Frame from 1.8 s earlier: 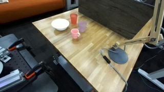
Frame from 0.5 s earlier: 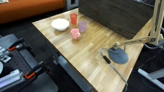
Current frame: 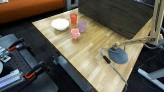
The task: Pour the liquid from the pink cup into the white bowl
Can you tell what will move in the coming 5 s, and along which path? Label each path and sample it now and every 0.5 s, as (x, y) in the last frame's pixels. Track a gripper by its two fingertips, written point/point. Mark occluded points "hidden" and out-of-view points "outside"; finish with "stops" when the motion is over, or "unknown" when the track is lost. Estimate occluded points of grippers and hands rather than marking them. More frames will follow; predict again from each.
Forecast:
gripper: outside outside outside outside outside outside outside (75, 5)/(85, 0) (71, 23)/(81, 19) (72, 22)/(81, 19) (71, 24)/(80, 20)

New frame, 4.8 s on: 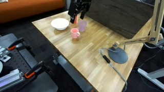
gripper: (72, 23)/(81, 19) (69, 29)/(77, 25) (73, 34)/(80, 31) (74, 34)/(81, 32) (75, 34)/(81, 31) (76, 37)/(82, 34) (75, 38)/(81, 35) (75, 38)/(79, 36) (77, 38)/(78, 37) (78, 37)/(79, 37) (80, 35)/(81, 35)

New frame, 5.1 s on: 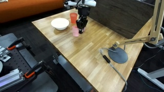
pink cup with handle: (76, 31) (74, 28) (73, 25) (71, 22) (71, 22) (70, 21) (68, 19) (66, 18) (64, 20) (64, 18) (65, 17)
gripper: (80, 34)/(81, 33) (79, 26)/(80, 26) (77, 22)/(77, 22) (76, 22)/(76, 22) (75, 23)/(76, 22) (75, 20)/(75, 20) (72, 17)/(72, 18) (71, 16)/(71, 17) (68, 18)/(68, 18) (70, 17)/(70, 17) (69, 15)/(69, 15)

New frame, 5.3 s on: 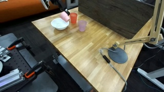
pink cup with handle: (65, 17) (66, 16) (66, 15) (66, 15) (66, 15) (66, 15) (67, 14) (67, 13) (68, 12) (68, 12) (66, 14)
gripper: (69, 14)/(69, 15) (70, 13)/(70, 13) (70, 12)/(70, 13) (70, 12)/(70, 13) (70, 12)/(70, 13) (70, 12)/(70, 13) (71, 10)/(71, 11) (71, 9)/(71, 10) (71, 8)/(71, 9) (71, 8)/(71, 9) (70, 11)/(70, 12)

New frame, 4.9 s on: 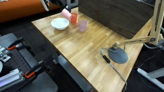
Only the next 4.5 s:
pink cup with handle: (66, 14) (62, 15) (63, 18) (66, 21) (66, 25) (67, 27) (70, 29) (73, 30) stops
gripper: (70, 11)/(70, 12) (65, 14)/(65, 15) (70, 12)/(70, 12) (71, 23)/(72, 22) (65, 32)/(66, 31) (71, 32)/(72, 31) (77, 34)/(78, 34) (76, 33)/(79, 30) (73, 32)/(78, 28) (70, 27)/(75, 22)

